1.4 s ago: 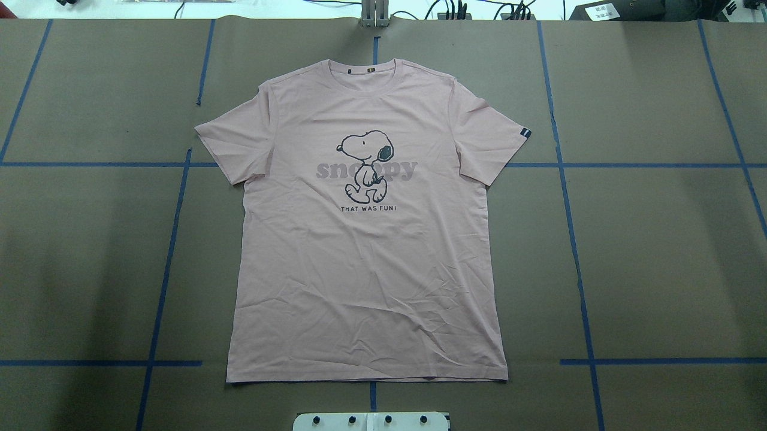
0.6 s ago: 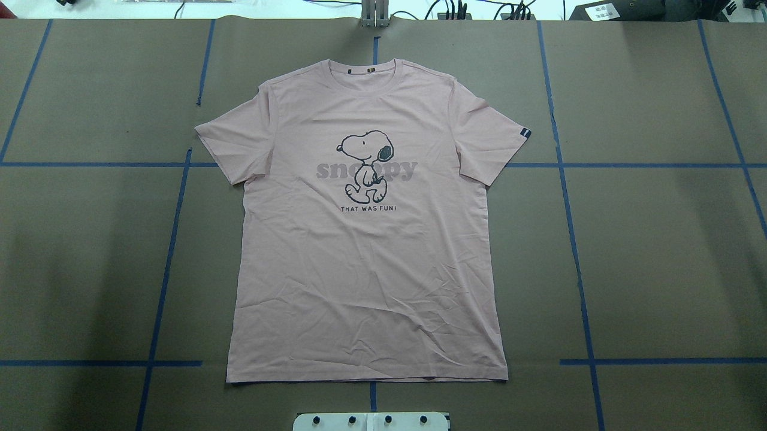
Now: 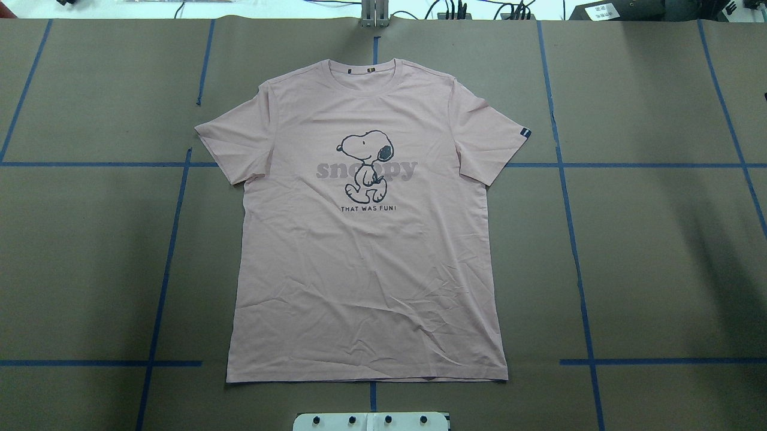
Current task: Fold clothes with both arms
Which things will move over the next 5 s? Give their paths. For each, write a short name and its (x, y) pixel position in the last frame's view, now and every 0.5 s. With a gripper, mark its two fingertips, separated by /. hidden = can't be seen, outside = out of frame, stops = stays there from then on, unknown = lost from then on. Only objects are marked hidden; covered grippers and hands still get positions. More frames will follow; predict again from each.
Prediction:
robot's left gripper: outside (11, 20)/(49, 48) (64, 42)/(98, 68) stops
robot's right gripper: (766, 100)/outside (664, 73)/(705, 68) (543, 94)/(579, 94) (516, 120)/(546, 119) (511, 128)/(538, 126) (513, 131)/(538, 129) (521, 131)/(526, 130) (511, 122)/(512, 122) (464, 123)/(465, 123) (432, 122)/(434, 122) (416, 112)/(443, 113)

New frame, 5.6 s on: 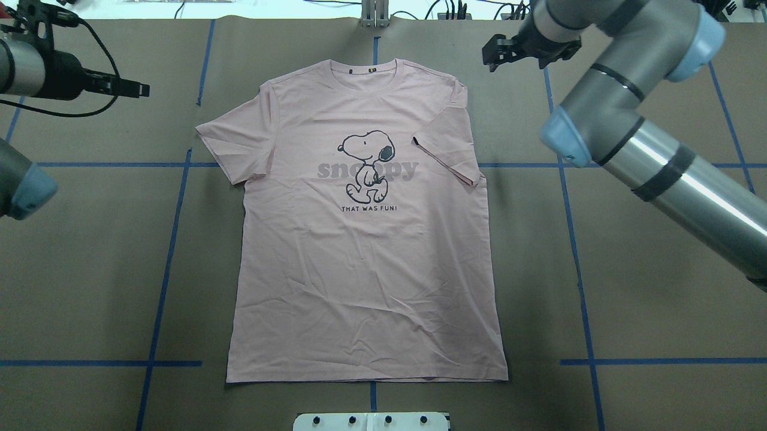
robot's left gripper: (114, 82)/(148, 91) (173, 118)/(196, 119) (185, 123)/(206, 123) (192, 126)/(212, 127) (198, 127)/(207, 127) (207, 122)/(207, 122) (241, 103)/(241, 103) (285, 105)/(285, 105) (298, 104)/(305, 104) (283, 122)/(322, 126) (253, 192)/(300, 196)
robot's right gripper: (486, 69)/(531, 66) (525, 69)/(571, 65) (527, 69)/(573, 65) (529, 69)/(575, 65) (531, 69)/(576, 65) (532, 70)/(577, 66) (531, 70)/(577, 66) (531, 71)/(577, 67) (531, 71)/(576, 67) (505, 93)/(550, 94) (450, 197)/(498, 203)

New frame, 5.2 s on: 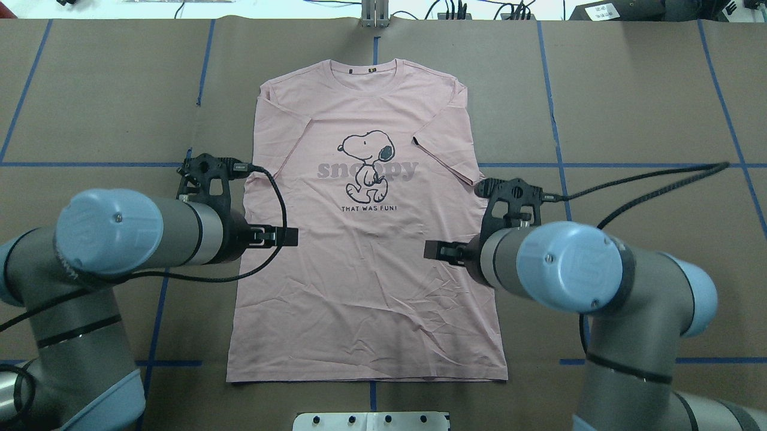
robot's left gripper: (246, 233)/(293, 235) (227, 319)/(273, 318) (226, 360)/(247, 359) (223, 375)/(244, 375) (228, 376)/(239, 377) (235, 378)/(235, 378) (238, 379)/(239, 379) stops
robot's right gripper: (438, 249)/(488, 257) (447, 313)/(498, 320) (450, 316)/(501, 322) (450, 316)/(501, 322) (450, 314)/(501, 321) (453, 319)/(501, 325) (467, 336)/(501, 341) (479, 347)/(511, 352) (482, 355)/(511, 360) (486, 358)/(512, 362) (488, 360)/(510, 364)

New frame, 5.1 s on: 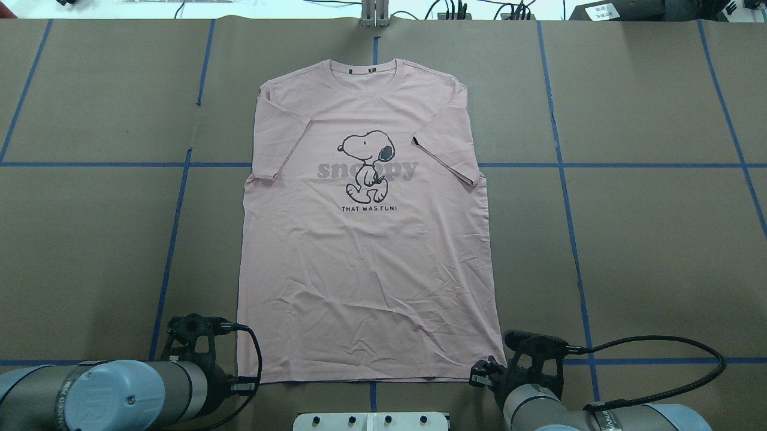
pink Snoopy T-shirt: (367, 227) (367, 227) (367, 227) (367, 227) (367, 227) (370, 233) (379, 258) (382, 259) (375, 213) (369, 190) (365, 180)
robot's left gripper: (240, 381)/(241, 381) (242, 381)/(242, 381) (243, 381)/(244, 382) (244, 382)/(245, 382) (245, 382)/(246, 382) (254, 383)/(255, 383) (245, 373)/(246, 373) (241, 313)/(242, 313) (233, 203)/(234, 203) (229, 125)/(230, 125) (229, 103)/(230, 103)
robot's right gripper: (488, 360)/(509, 364) (495, 363)/(496, 363) (490, 359)/(508, 362) (490, 361)/(515, 365) (495, 364)/(499, 364) (497, 361)/(498, 361) (532, 359)/(533, 359) (533, 320)/(534, 320) (490, 202)/(491, 202) (477, 124)/(478, 124) (469, 102)/(470, 102)

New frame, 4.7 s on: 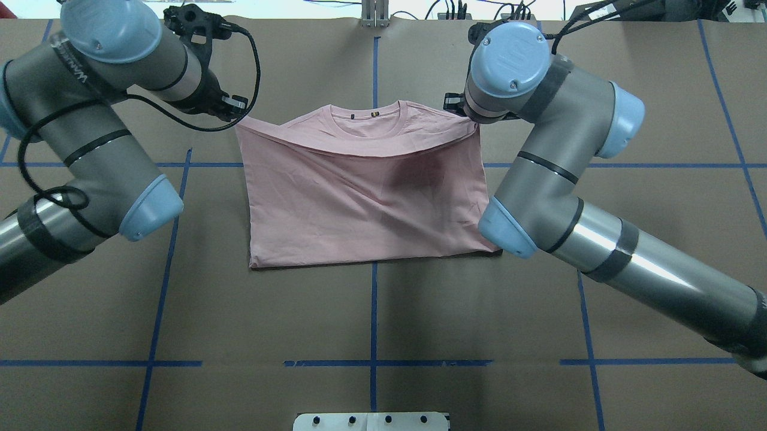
pink Snoopy T-shirt: (367, 184) (364, 178) (361, 171) (361, 171) (361, 171) (361, 171) (361, 171) (361, 171) (361, 171) (321, 163) (292, 144)
robot's left gripper: (228, 112)/(229, 112) (228, 102)/(228, 102) (229, 103)/(232, 104) (207, 112)/(239, 120) (217, 193)/(257, 198) (235, 231)/(262, 232) (235, 236)/(259, 237) (253, 244)/(254, 244) (239, 232)/(239, 232) (181, 162)/(182, 162) (185, 74)/(185, 74)
robot's right gripper: (472, 112)/(473, 112) (471, 103)/(471, 103) (468, 108)/(474, 108) (454, 106)/(493, 106) (479, 114)/(522, 110) (480, 115)/(524, 110) (481, 115)/(524, 110) (482, 115)/(525, 110) (483, 116)/(526, 111) (482, 116)/(525, 112) (477, 117)/(520, 113)

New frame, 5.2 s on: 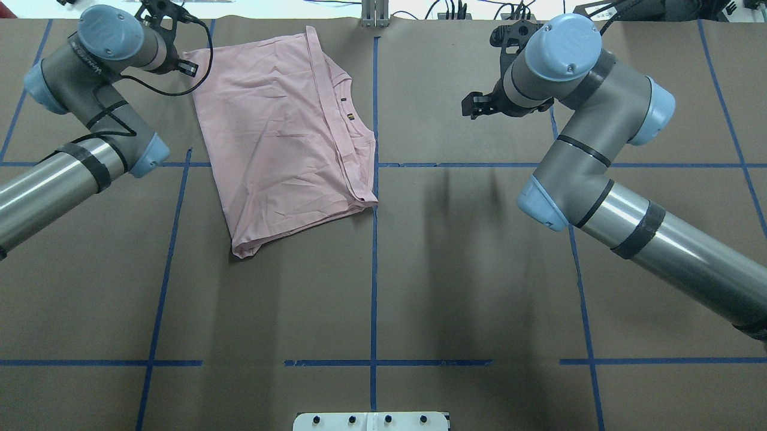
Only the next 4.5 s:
pink Snoopy T-shirt: (283, 134) (283, 134) (283, 134) (283, 134) (283, 134) (283, 134) (283, 134) (283, 134) (303, 152) (342, 186)
robot's left gripper: (181, 66)/(182, 66) (149, 58)/(177, 70) (141, 56)/(178, 73) (142, 57)/(179, 73) (141, 57)/(179, 74) (141, 58)/(179, 74) (141, 58)/(179, 74) (142, 58)/(179, 74) (149, 62)/(186, 78) (159, 66)/(195, 82)
robot's right gripper: (472, 116)/(515, 113) (409, 116)/(447, 124) (371, 140)/(394, 148) (359, 155)/(381, 162) (358, 166)/(375, 170) (361, 172)/(375, 175) (367, 174)/(369, 175) (362, 172)/(363, 172) (390, 183)/(391, 183) (431, 243)/(432, 243)

